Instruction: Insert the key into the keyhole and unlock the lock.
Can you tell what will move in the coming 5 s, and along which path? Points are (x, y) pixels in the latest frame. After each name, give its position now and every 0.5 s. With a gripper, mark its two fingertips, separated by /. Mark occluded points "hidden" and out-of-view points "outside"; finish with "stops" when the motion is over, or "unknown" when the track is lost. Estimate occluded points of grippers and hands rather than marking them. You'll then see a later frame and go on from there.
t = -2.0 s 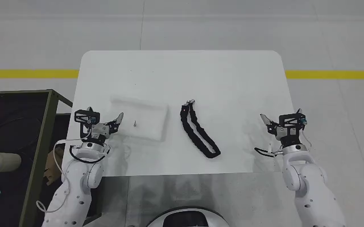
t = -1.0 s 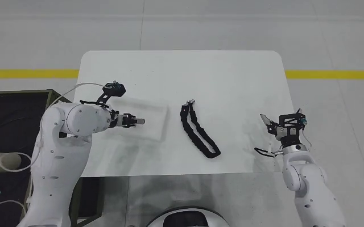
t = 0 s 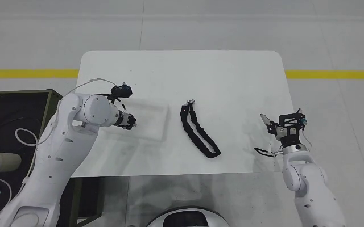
silver key: (135, 125) (133, 107) (129, 98) (124, 94) (121, 91) stops
robot's left gripper: (133, 123)/(135, 123) (127, 114)/(127, 114) (115, 91)/(115, 91) stops
robot's right gripper: (260, 115)/(298, 110) (260, 115)/(298, 110) (260, 115)/(298, 110) (226, 127)/(255, 112) (185, 137)/(212, 117) (166, 145)/(184, 135) (161, 114)/(183, 114) (170, 111)/(193, 111) (180, 112)/(187, 112) (185, 109)/(186, 109) (191, 113)/(192, 113)

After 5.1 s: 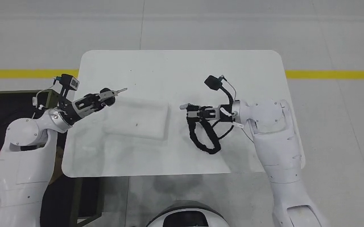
silver key: (121, 91) (152, 107) (159, 116) (164, 113) (168, 110) (170, 110) (170, 112) (171, 114) (172, 116) (172, 116) (167, 111)
black chain lock: (202, 129) (191, 130) (198, 124) (197, 125) (196, 125) (195, 125) (194, 126) (193, 127) (193, 129) (194, 128) (197, 130)
robot's left gripper: (114, 93)/(114, 93) (146, 108)/(146, 108) (153, 116)/(153, 116) (160, 113)/(160, 113) (162, 110)/(162, 110) (163, 110)/(163, 110) (166, 112)/(166, 112) (168, 115)/(168, 115) (169, 119)/(168, 119) (169, 120)/(169, 120) (167, 123)/(167, 123)
robot's right gripper: (188, 115)/(189, 115) (192, 118)/(191, 119) (201, 116)/(199, 116) (197, 115)/(196, 115) (196, 115)/(195, 116) (195, 116)/(194, 117) (191, 118)/(190, 118) stops

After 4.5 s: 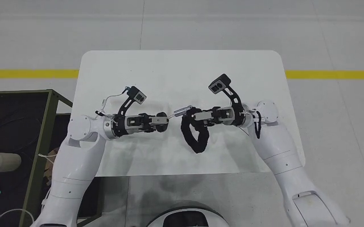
silver key: (172, 116) (166, 111) (163, 108) (166, 110) stops
black chain lock: (194, 128) (198, 130) (199, 131) (196, 131) (196, 130) (197, 128) (203, 128) (209, 128) stops
robot's left gripper: (169, 121)/(169, 120) (167, 122)/(167, 122) (165, 114)/(165, 114) stops
robot's right gripper: (193, 118)/(192, 119) (193, 119)/(192, 120) (197, 121)/(197, 121) (194, 125)/(201, 125) (191, 125)/(198, 125) (200, 116)/(201, 116) (203, 118)/(204, 118) (223, 127)/(223, 126) (215, 131)/(232, 122) (222, 125)/(223, 125) (223, 119)/(223, 119)

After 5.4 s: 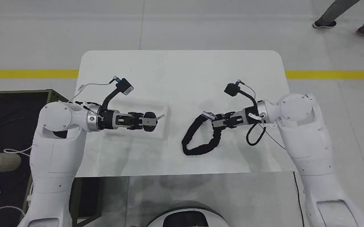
silver key: (159, 118) (155, 106) (155, 96) (155, 97) (151, 95) (139, 73) (159, 90) (171, 115) (176, 126) stops
black chain lock: (203, 134) (200, 137) (204, 131) (203, 132) (203, 133) (203, 132) (201, 138) (200, 139) (200, 144) stops
robot's left gripper: (158, 122)/(158, 122) (154, 111)/(155, 111) (155, 99)/(155, 99) (155, 99)/(155, 99) (146, 93)/(146, 93) (137, 78)/(137, 78) (157, 88)/(157, 88) (171, 113)/(171, 113) (175, 123)/(175, 123) stops
robot's right gripper: (213, 125)/(213, 125) (207, 130)/(207, 129) (205, 125)/(205, 125) (205, 125)/(205, 125) (206, 129)/(205, 129) (207, 127)/(207, 127) (203, 133)/(203, 133) (200, 134)/(200, 134) (200, 141)/(200, 141) (198, 142)/(198, 141) (197, 141)/(197, 141)

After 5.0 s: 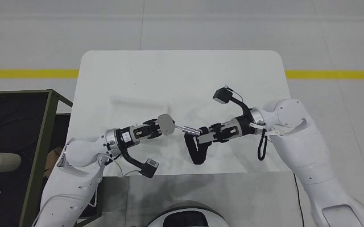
silver key: (177, 127) (178, 128) (180, 129) (177, 125) (175, 122) (175, 124) (176, 123) (177, 119) (178, 120) (179, 120) (179, 124)
black chain lock: (197, 144) (196, 145) (195, 145) (196, 142) (197, 140) (195, 141) (195, 139) (198, 137) (198, 138) (199, 139) (200, 143)
robot's left gripper: (175, 122)/(175, 122) (176, 124)/(176, 124) (178, 125)/(178, 125) (174, 121)/(174, 121) (166, 113)/(168, 119) (173, 119)/(173, 119) (174, 121)/(174, 121) (131, 91)/(158, 116) (113, 69)/(141, 117) (130, 74)/(149, 126) (143, 81)/(153, 131)
robot's right gripper: (197, 141)/(197, 141) (196, 141)/(196, 141) (194, 140)/(194, 140) (194, 138)/(194, 138) (198, 137)/(198, 136) (195, 137)/(195, 137) (193, 137)/(193, 137) (200, 132)/(200, 132) (200, 134)/(200, 134) (201, 135)/(201, 135) (200, 139)/(200, 138)

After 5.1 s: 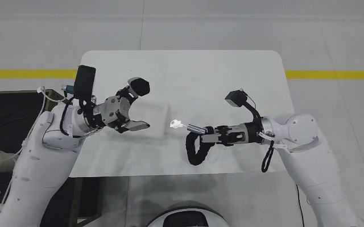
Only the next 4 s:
silver key: (179, 125) (177, 130) (174, 131) (173, 131) (174, 132) (178, 135) (178, 133) (183, 121) (189, 109)
black chain lock: (200, 144) (199, 146) (195, 148) (194, 148) (194, 149) (195, 151) (197, 149) (197, 143) (197, 138)
robot's left gripper: (146, 81)/(148, 128) (152, 120)/(129, 121) (168, 131)/(164, 132) (169, 133)/(169, 133) (169, 133)/(169, 133) (179, 136)/(179, 137) (174, 133)/(174, 134) (174, 129)/(174, 129) (139, 99)/(144, 121)
robot's right gripper: (200, 140)/(200, 139) (199, 145)/(199, 145) (194, 145)/(194, 145) (194, 145)/(194, 145) (193, 145)/(193, 145) (195, 148)/(195, 148) (198, 143)/(198, 143) (195, 141)/(195, 140) (203, 117)/(203, 117)

